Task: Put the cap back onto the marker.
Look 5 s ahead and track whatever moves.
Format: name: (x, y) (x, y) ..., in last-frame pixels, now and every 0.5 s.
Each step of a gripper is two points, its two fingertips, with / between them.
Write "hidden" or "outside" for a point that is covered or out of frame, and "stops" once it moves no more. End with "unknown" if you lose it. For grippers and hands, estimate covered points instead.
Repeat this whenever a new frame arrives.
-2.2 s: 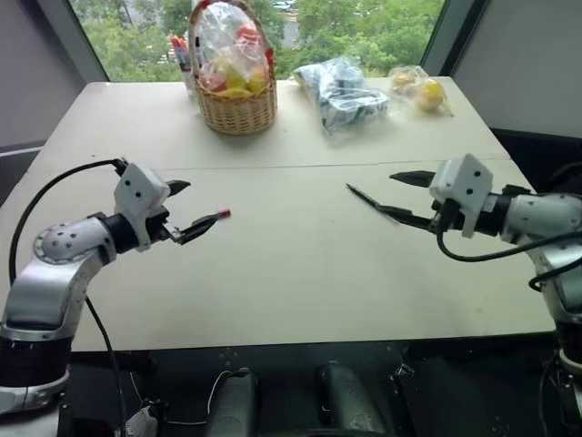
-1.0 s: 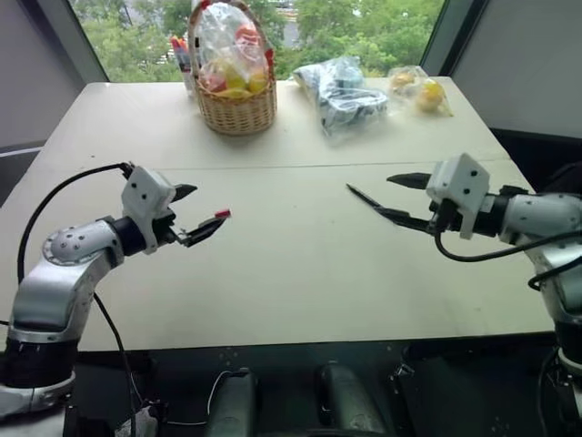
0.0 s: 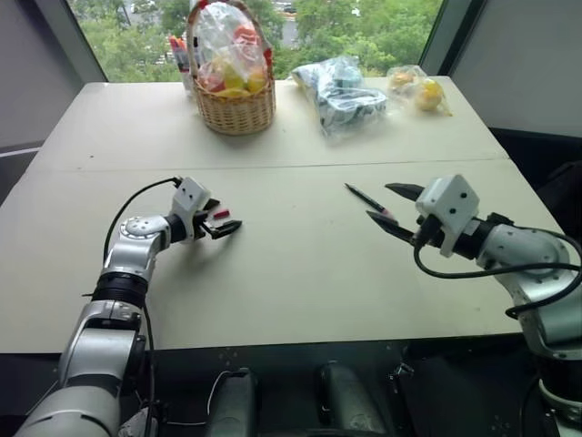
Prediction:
red marker cap: (221, 215) (223, 217) (226, 219) (236, 223) (258, 228) (252, 229) (243, 227) (241, 224) (239, 221) (244, 208) (257, 196)
black marker pen: (372, 204) (372, 204) (372, 204) (372, 204) (372, 204) (372, 204) (372, 204) (372, 204) (371, 204) (363, 201) (350, 197)
left gripper: (220, 202)/(243, 222) (220, 208)/(236, 224) (222, 214)/(232, 224) (232, 222)/(236, 227) (254, 228)/(258, 234) (247, 229)/(252, 235) (238, 227)/(243, 234) (236, 225)/(242, 231) (235, 222)/(240, 228) (239, 208)/(244, 215) (253, 194)/(257, 202)
right gripper: (384, 186)/(366, 211) (383, 186)/(365, 211) (382, 186)/(364, 212) (383, 184)/(366, 209) (383, 180)/(367, 200) (375, 186)/(360, 203) (374, 192)/(360, 205) (376, 194)/(361, 206) (374, 198)/(364, 207) (363, 198)/(360, 202) (349, 193)/(347, 199)

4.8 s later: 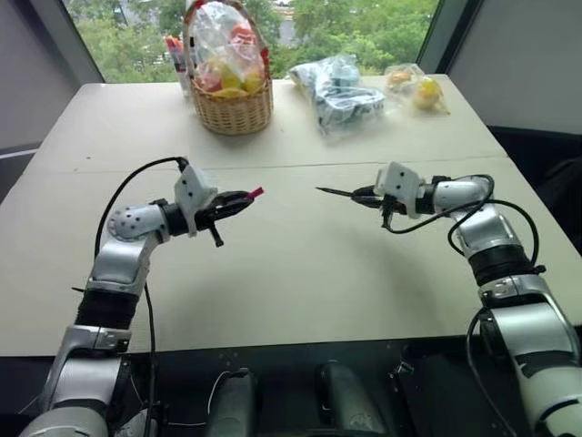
red marker cap: (255, 194) (261, 200) (268, 206) (272, 213) (272, 215) (272, 215) (273, 215) (275, 217) stops
black marker pen: (354, 196) (345, 199) (336, 202) (328, 203) (328, 206) (326, 209) (324, 212) (324, 212) (325, 213) (323, 214) (319, 216)
left gripper: (250, 192)/(255, 199) (257, 198)/(260, 205) (263, 204)/(266, 211) (268, 210)/(271, 218) (267, 212)/(270, 219) (268, 212)/(270, 220) (269, 212)/(272, 219) (270, 214)/(273, 222) stops
right gripper: (352, 192)/(350, 198) (343, 195)/(342, 201) (335, 198)/(335, 204) (328, 199)/(328, 207) (328, 202)/(328, 209) (326, 205)/(326, 212) (325, 208)/(325, 215) (325, 208)/(325, 215) (325, 209)/(326, 216) (323, 210)/(324, 218) (320, 212)/(320, 219)

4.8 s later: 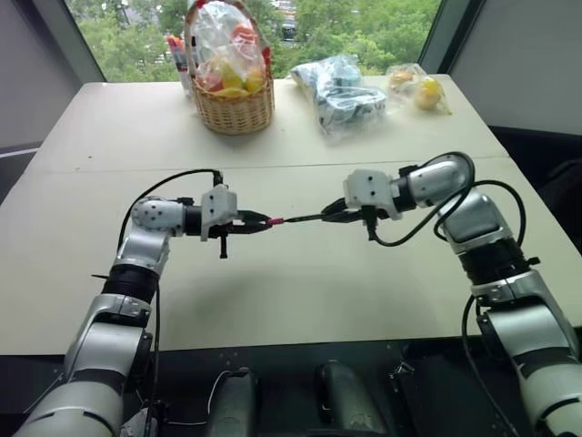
red marker cap: (275, 222) (277, 220) (277, 220) (277, 220) (278, 217) (280, 215) (281, 218) (280, 219) (293, 216) (339, 177) (410, 170)
black marker pen: (320, 217) (318, 216) (316, 216) (315, 216) (315, 215) (316, 214) (317, 218) (317, 219) (329, 216) (369, 187) (428, 190)
left gripper: (271, 218)/(273, 226) (274, 218)/(275, 225) (273, 217)/(274, 225) (273, 216)/(274, 224) (275, 214)/(275, 222) (276, 211)/(277, 219) (277, 214)/(278, 222) (277, 216)/(278, 223) (261, 200)/(270, 231) (248, 190)/(267, 227) (250, 189)/(272, 220)
right gripper: (321, 212)/(321, 219) (319, 212)/(319, 219) (317, 213)/(317, 220) (316, 213)/(317, 220) (316, 211)/(317, 219) (317, 210)/(317, 217) (319, 214)/(318, 221) (318, 216)/(318, 223) (331, 213)/(330, 219) (372, 186)/(369, 192) (431, 191)/(426, 195)

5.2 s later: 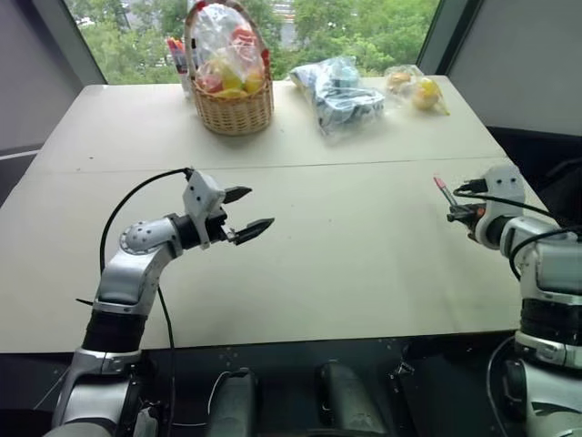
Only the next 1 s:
red marker cap: (439, 183) (436, 189) (433, 195)
black marker pen: (453, 204) (449, 213) (445, 223)
right gripper: (455, 205)/(450, 208) (457, 199)/(441, 212) (460, 192)/(431, 216)

